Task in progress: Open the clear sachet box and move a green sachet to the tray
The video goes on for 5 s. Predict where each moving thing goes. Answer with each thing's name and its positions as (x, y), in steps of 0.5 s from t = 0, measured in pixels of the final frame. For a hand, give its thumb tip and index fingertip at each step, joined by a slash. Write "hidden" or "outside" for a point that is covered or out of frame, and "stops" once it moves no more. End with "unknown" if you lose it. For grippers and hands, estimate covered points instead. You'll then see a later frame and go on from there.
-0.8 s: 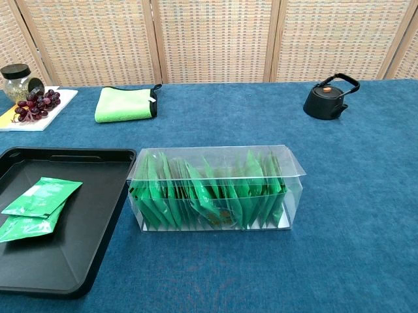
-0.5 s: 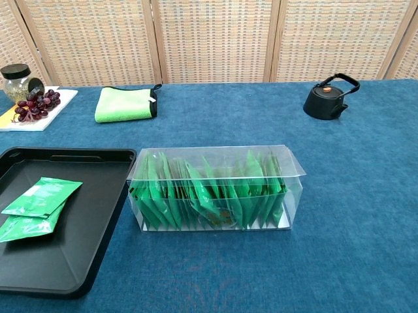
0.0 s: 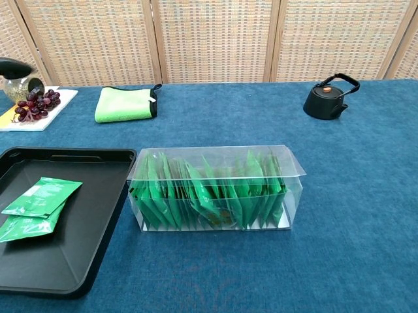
clear plastic box lid: (216, 162) (216, 162) (216, 162) (217, 159) (218, 138) (217, 121) (215, 126) stops
five-fingered robot hand: (0, 160)/(32, 69) (114, 185)/(173, 91) (163, 191)/(217, 113) (177, 182)/(224, 121) (181, 141)/(217, 115) (169, 101)/(194, 87) (162, 101)/(185, 74) (190, 144)/(217, 114) (210, 163)/(235, 138) (222, 166)/(241, 147) (229, 168)/(243, 155)

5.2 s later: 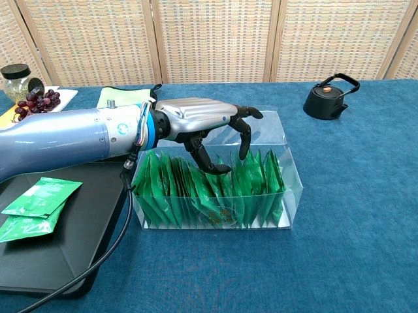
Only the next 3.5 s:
small bunch of green sachets: (240, 190) (238, 189) (236, 184) (234, 156) (219, 90) (123, 111) (57, 154) (57, 165)
five-fingered robot hand: (231, 169)/(242, 158) (230, 168)/(234, 164) (229, 162)/(231, 158) (223, 130)/(225, 126) (197, 65)/(199, 58) (97, 87)/(100, 81) (33, 132)/(35, 127) (36, 144)/(39, 140)

